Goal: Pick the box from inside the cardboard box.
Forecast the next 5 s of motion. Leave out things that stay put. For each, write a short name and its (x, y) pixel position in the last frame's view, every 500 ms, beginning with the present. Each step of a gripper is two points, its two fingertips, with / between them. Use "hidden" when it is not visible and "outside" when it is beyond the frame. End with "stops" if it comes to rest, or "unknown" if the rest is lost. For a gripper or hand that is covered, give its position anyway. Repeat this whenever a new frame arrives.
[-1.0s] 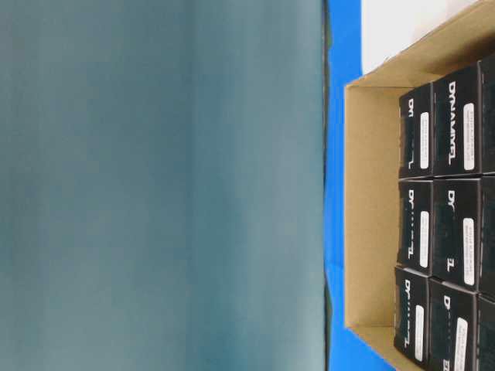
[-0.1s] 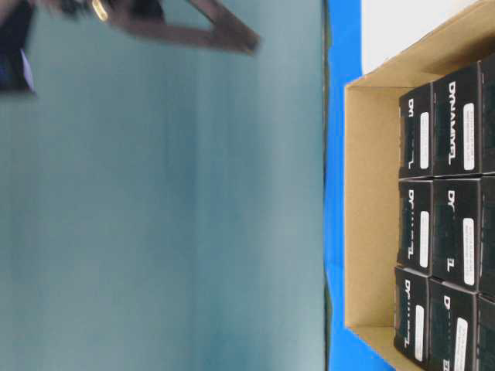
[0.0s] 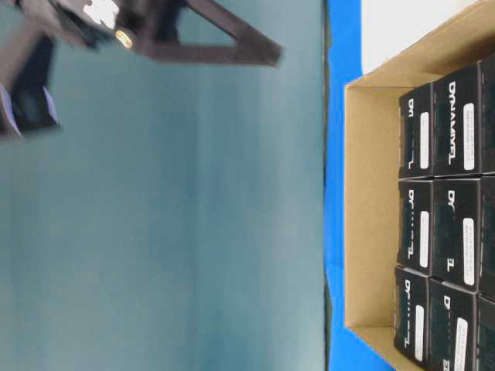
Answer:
small black Dynamixel box: (439, 131) (439, 131) (439, 131) (438, 131) (431, 133) (412, 124) (322, 79) (239, 34) (345, 7) (376, 16) (403, 25)
black robot gripper: (282, 55)/(277, 58) (344, 105)/(340, 108) (399, 117)/(392, 120) (432, 129)/(421, 131) (430, 132)/(417, 134) (413, 121)/(398, 128) (323, 77)/(313, 84) (241, 34)/(235, 40) (357, 0)/(348, 8) (388, 9)/(379, 17) (417, 13)/(403, 23)

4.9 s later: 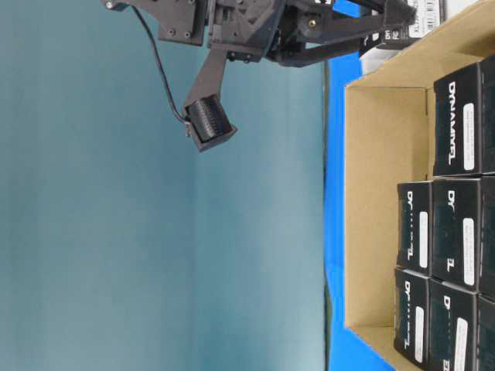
black robot gripper: (415, 14)/(404, 22) (422, 10)/(401, 27) (248, 75)/(236, 87) (116, 77)/(109, 80) (35, 74)/(31, 72) (25, 62)/(21, 61) (15, 45)/(11, 44) (15, 44)/(11, 43) (14, 43)/(10, 42) (21, 41)/(17, 41) (19, 42)/(15, 41)

